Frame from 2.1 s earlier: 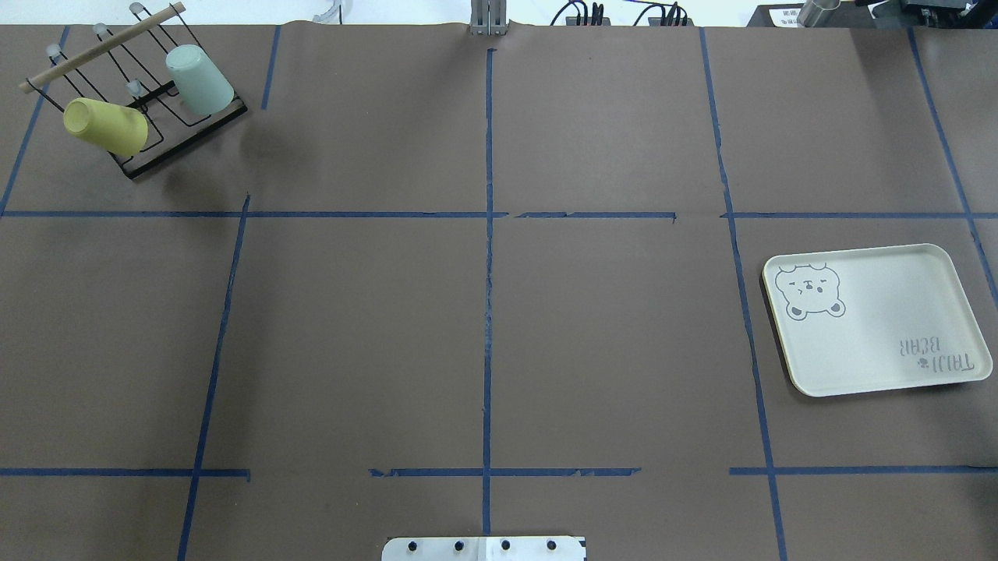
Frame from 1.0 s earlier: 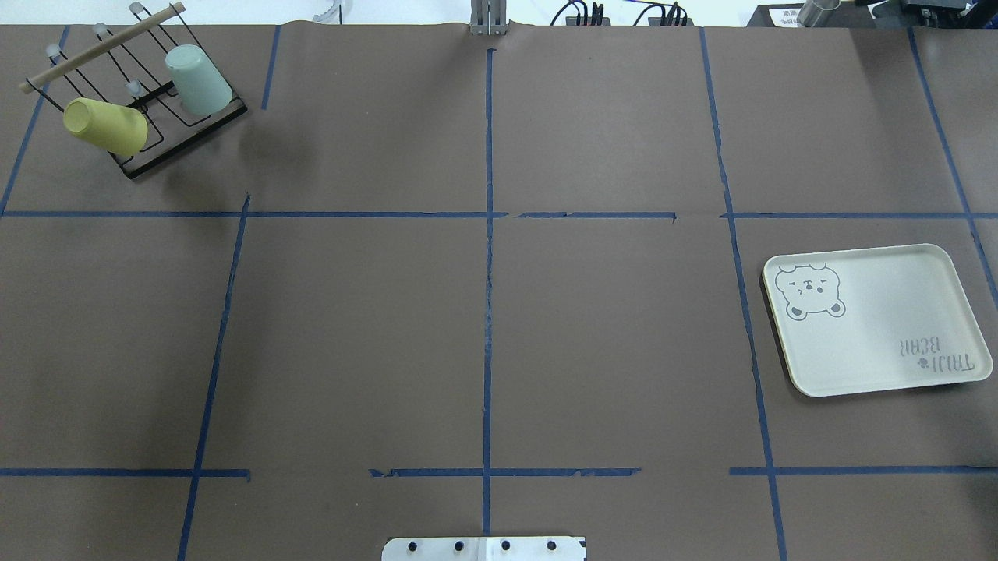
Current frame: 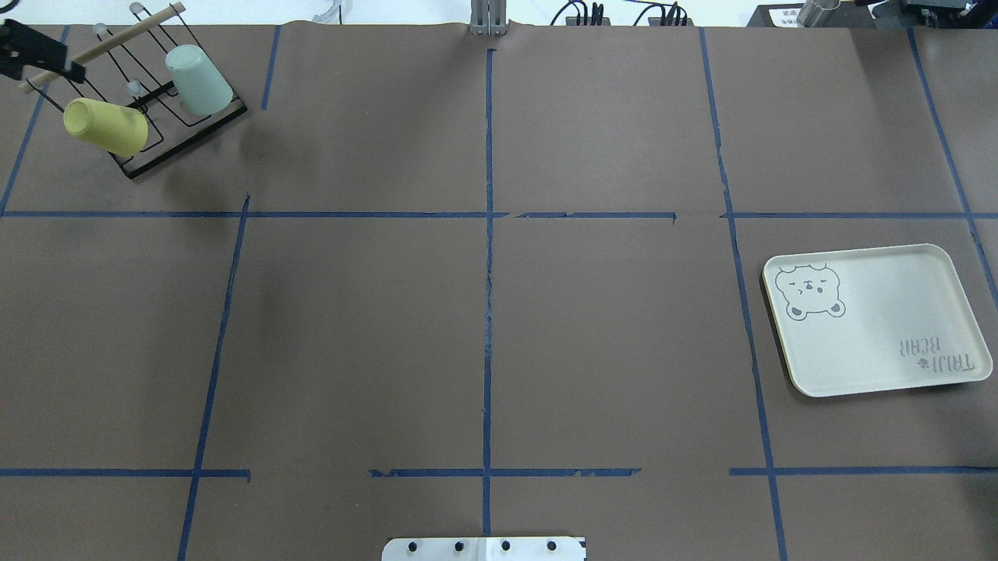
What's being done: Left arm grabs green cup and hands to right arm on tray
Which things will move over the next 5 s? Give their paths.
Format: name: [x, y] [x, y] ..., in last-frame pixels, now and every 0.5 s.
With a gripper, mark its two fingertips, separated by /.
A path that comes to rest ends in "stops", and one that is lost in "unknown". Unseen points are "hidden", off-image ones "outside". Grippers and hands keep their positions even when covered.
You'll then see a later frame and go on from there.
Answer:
pale green cup: [200, 79] [200, 79] [200, 79] [200, 79] [200, 79] [200, 79] [197, 74] [182, 57] [152, 51] [163, 77] [208, 120]
robot's left gripper: [27, 74]/[84, 78] [134, 71]/[189, 78] [150, 69]/[205, 77] [158, 62]/[213, 70] [167, 64]/[222, 73] [167, 70]/[221, 80] [168, 72]/[218, 80] [159, 49]/[199, 55] [122, 33]/[169, 39] [109, 61]/[157, 60] [181, 123]/[220, 111]
robot's right gripper: outside outside outside outside outside outside outside outside outside outside [947, 243]/outside

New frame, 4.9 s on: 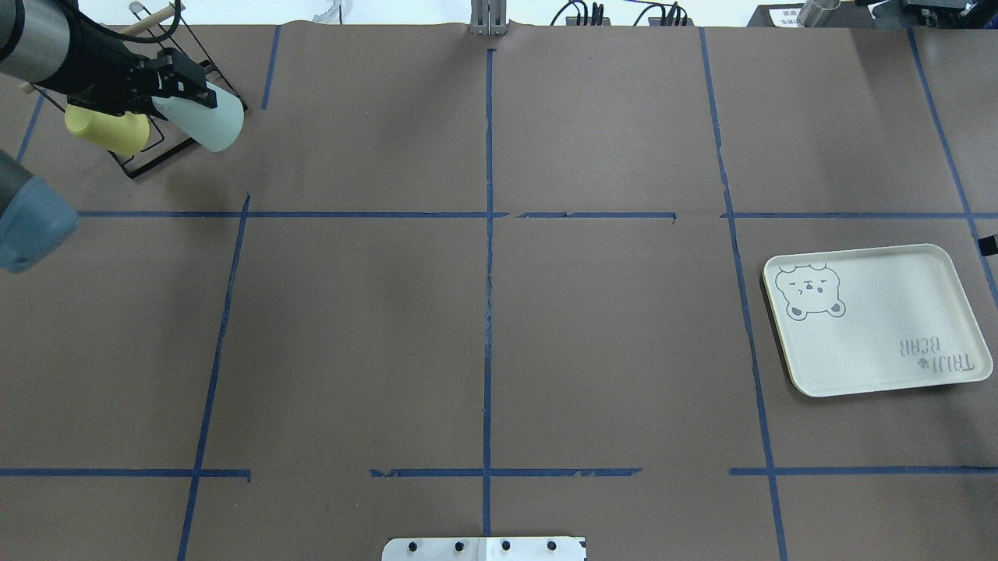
pale green cup: [200, 114] [262, 156] [325, 198] [369, 260] [388, 319] [405, 333] [412, 330] [421, 330] [428, 336] [435, 341] [441, 346]
robot's left gripper: [173, 115]/[214, 104] [235, 167]/[265, 145] [312, 215]/[331, 183] [361, 274]/[371, 242] [379, 332]/[380, 306] [397, 346]/[397, 320] [403, 344]/[403, 317] [411, 345]/[412, 317] [420, 343]/[422, 313] [427, 354]/[429, 325] [434, 362]/[436, 333]
robot's right gripper: [966, 251]/outside [804, 214]/[846, 230] [652, 263]/[675, 285] [577, 309]/[581, 331] [528, 304]/[526, 334] [502, 277]/[500, 314] [481, 268]/[482, 306] [471, 272]/[473, 310] [460, 301]/[464, 337] [456, 304]/[460, 340] [451, 304]/[456, 336]

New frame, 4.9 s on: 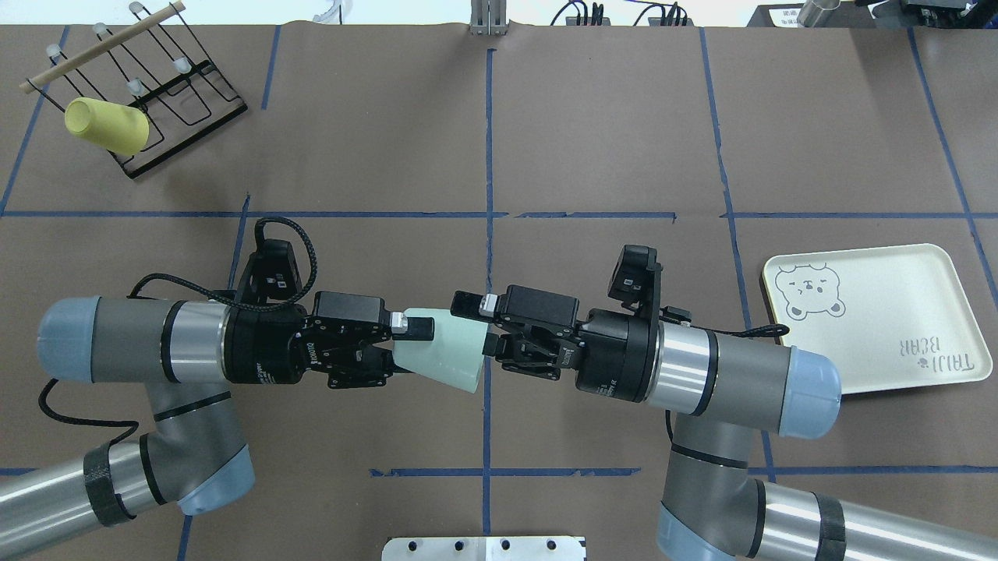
pale green cup: [441, 346] [441, 346] [442, 346] [448, 336] [448, 331] [467, 308] [533, 277] [641, 267] [785, 245] [958, 239] [944, 256]
robot's left gripper: [433, 361]/[436, 332] [434, 362]/[437, 333] [434, 362]/[437, 333] [435, 362]/[438, 332] [423, 347]/[426, 304] [406, 263]/[416, 211] [354, 231]/[391, 196] [241, 238]/[300, 232] [49, 234]/[117, 250] outside outside
robot's right gripper: [452, 304]/[457, 337] [446, 308]/[450, 329] [445, 311]/[448, 326] [445, 315]/[446, 320] [447, 311]/[448, 313] [457, 294]/[458, 296] [509, 253]/[511, 254] [610, 260]/[613, 261] [743, 242]/[746, 242] [918, 246]/[921, 245] [968, 273]/[971, 272]

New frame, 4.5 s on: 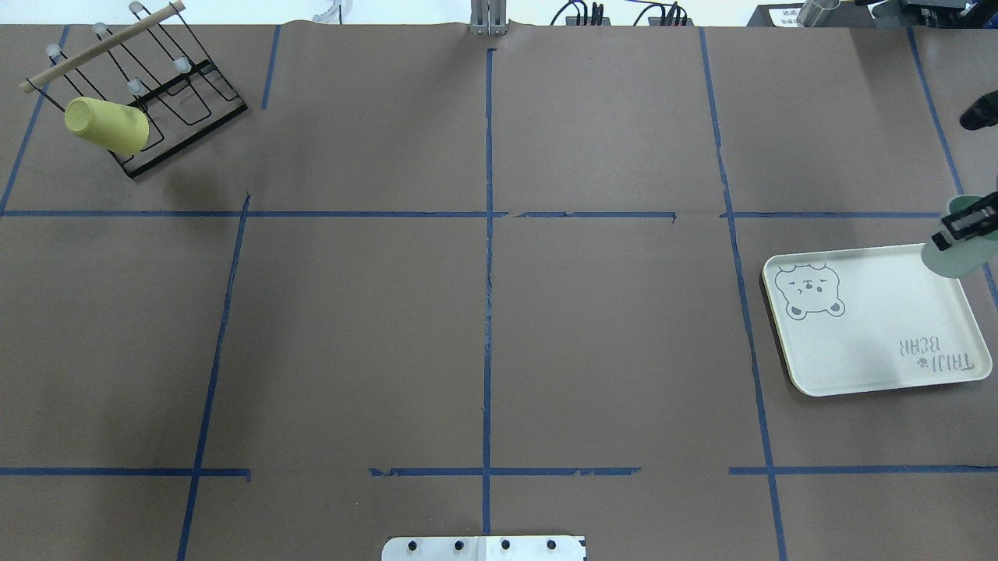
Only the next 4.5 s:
pale green cup: [961, 238] [943, 256] [926, 274] [912, 285] [901, 289] [892, 291] stops
robot's right gripper: [920, 246]/[923, 245] [968, 273]/[971, 272] [911, 278]/[914, 277] [872, 289]/[875, 289] [852, 295]/[886, 290] [890, 300]/[941, 292] [973, 293]/outside outside outside outside

